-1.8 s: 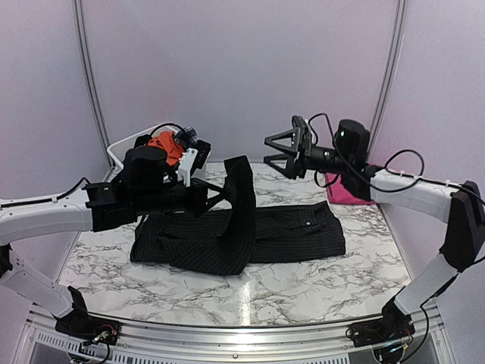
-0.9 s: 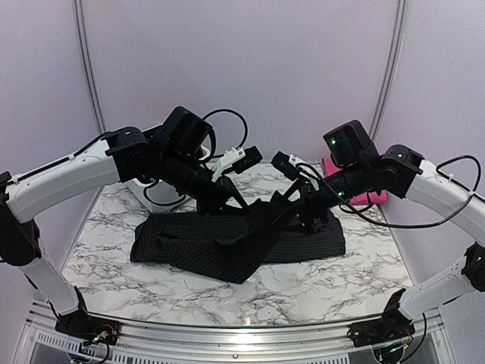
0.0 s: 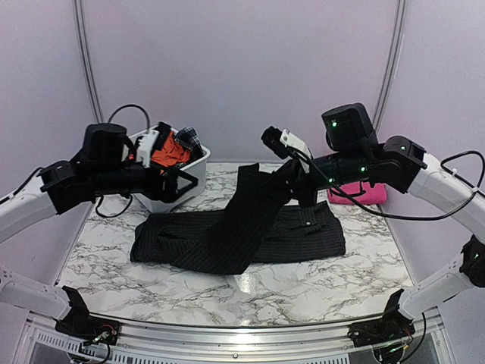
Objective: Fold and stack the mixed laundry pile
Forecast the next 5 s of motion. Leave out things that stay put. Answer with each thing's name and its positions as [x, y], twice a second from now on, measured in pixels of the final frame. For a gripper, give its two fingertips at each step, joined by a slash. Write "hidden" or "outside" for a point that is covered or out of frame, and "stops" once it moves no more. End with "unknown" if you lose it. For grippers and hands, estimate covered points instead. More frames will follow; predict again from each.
robot's left gripper: [177, 175]/[200, 184] [146, 198]/[171, 189] [142, 230]/[163, 221] [166, 242]/[181, 235] [166, 273]/[177, 267] [155, 225]/[178, 215] [164, 241]/[187, 246] [186, 252]/[208, 276] [200, 245]/[200, 245] [163, 214]/[163, 214] [153, 229]/[166, 231]
robot's right gripper: [263, 188]/[263, 188] [289, 104]/[289, 104] [273, 112]/[273, 112] [270, 114]/[270, 114] [266, 115]/[266, 115] [276, 126]/[276, 126] [267, 123]/[267, 123] [270, 118]/[270, 118] [274, 124]/[274, 124] [272, 134]/[272, 134] [263, 147]/[263, 147]

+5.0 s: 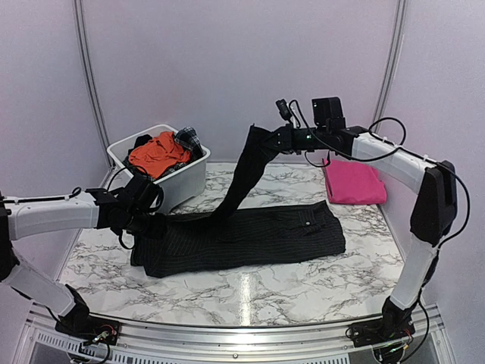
black pinstriped shirt: [238, 228] [242, 234] [239, 238] stops
robot's left gripper: [154, 228]/[166, 230] [151, 228]/[166, 230] [151, 226]/[167, 228] [154, 224]/[171, 226] [154, 224]/[171, 227] [154, 224]/[170, 226] [151, 223]/[168, 225] [174, 210]/[190, 212] [221, 212]/[236, 219] [236, 216]/[246, 224] [235, 225]/[240, 230]
robot's right gripper: [261, 143]/[261, 143] [301, 188]/[303, 189] [320, 206]/[333, 216] [318, 214]/[330, 228] [315, 219]/[325, 229] [309, 209]/[309, 209] [313, 213]/[313, 213] [321, 225]/[321, 225] [319, 232]/[319, 232] stops

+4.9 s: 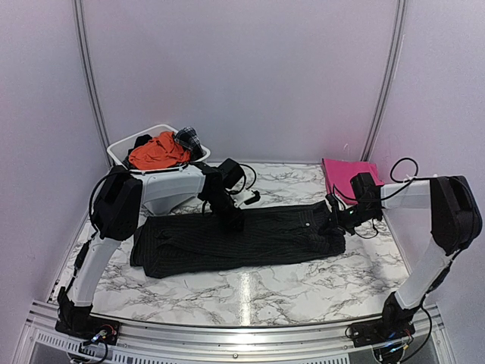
robot's left gripper: [235, 224]/[241, 231] [237, 224]/[239, 226] [235, 223]/[240, 230] [240, 223]/[245, 231] [239, 225]/[245, 234] [241, 228]/[241, 228] [236, 213]/[236, 213] [220, 199]/[236, 216] [196, 177]/[221, 186] [193, 202]/[218, 210] [200, 216]/[224, 228]
robot's right gripper: [319, 232]/[319, 232] [319, 232]/[319, 232] [319, 232]/[319, 232] [319, 232]/[319, 232] [319, 233]/[319, 233] [319, 233]/[319, 233] [318, 221]/[318, 221] [322, 219]/[322, 219] [317, 198]/[324, 200] [314, 225]/[321, 227] [326, 220]/[336, 224]

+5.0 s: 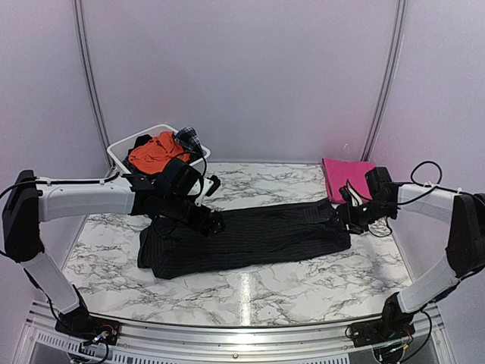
black pinstriped shirt: [242, 238] [242, 238] [242, 238] [242, 238] [242, 238] [242, 238] [242, 238] [242, 238] [243, 243] [245, 248] [257, 249]
robot's left gripper: [200, 216]/[224, 229] [200, 222]/[224, 235] [196, 227]/[220, 241] [193, 232]/[216, 246] [193, 232]/[217, 246] [193, 232]/[217, 246] [188, 234]/[212, 248] [180, 229]/[206, 241] [169, 245]/[194, 258] [169, 238]/[195, 248] [172, 253]/[197, 260]
robot's right gripper: [326, 224]/[337, 228] [323, 232]/[334, 237] [320, 224]/[324, 228] [341, 215]/[343, 220] [327, 232]/[331, 236] [320, 236]/[323, 238] [337, 229]/[337, 230] [325, 220]/[333, 223] [322, 238]/[330, 241] [313, 210]/[320, 213] [284, 237]/[290, 239]

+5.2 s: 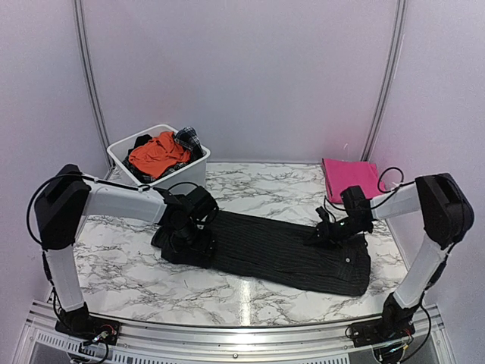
black pinstriped shirt: [264, 249] [292, 251] [298, 252] [303, 235] [298, 226] [286, 228] [274, 232] [261, 240] [259, 240] [259, 241] [259, 244]
robot's left gripper: [190, 246]/[214, 253] [227, 211]/[252, 218] [181, 166]/[209, 166] [166, 179]/[196, 178] [170, 181]/[199, 182] [170, 183]/[198, 181] [158, 203]/[187, 199] [184, 272]/[206, 272] [205, 299]/[220, 297] [218, 301]/[225, 299] [218, 303]/[218, 303]
robot's right gripper: [306, 244]/[310, 247] [310, 215]/[317, 217] [246, 224]/[253, 221] [256, 192]/[263, 193] [289, 186]/[299, 188] [302, 249]/[313, 249] [248, 258]/[259, 257] [290, 279]/[303, 282] [291, 289]/[303, 294] [293, 295]/[298, 298] [296, 296]/[296, 296]

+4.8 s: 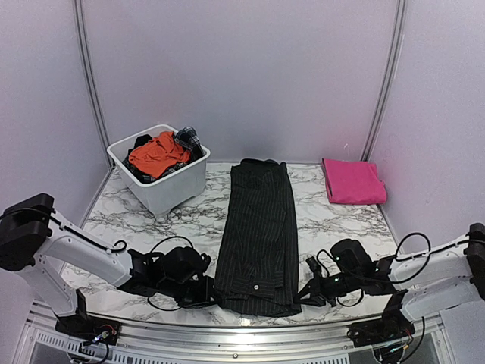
black pinstriped shirt: [259, 241] [259, 248] [258, 237] [260, 218] [263, 207] [262, 212] [260, 222] [260, 214] [258, 219] [255, 234] [255, 234]
robot's left gripper: [221, 302]/[221, 302] [217, 309]/[217, 309] [215, 268]/[215, 268] [229, 216]/[229, 216] [237, 209]/[237, 209] [232, 232]/[232, 232] [225, 224]/[225, 224] [233, 211]/[233, 211] [229, 223]/[229, 223] [213, 234]/[230, 229] [205, 216]/[230, 210]
robot's right gripper: [293, 300]/[293, 300] [301, 295]/[301, 295] [301, 264]/[301, 264] [295, 210]/[295, 210] [285, 199]/[285, 199] [288, 227]/[288, 227] [291, 218]/[291, 218] [285, 205]/[285, 205] [282, 221]/[282, 221] [290, 227]/[295, 233] [296, 208]/[301, 213]

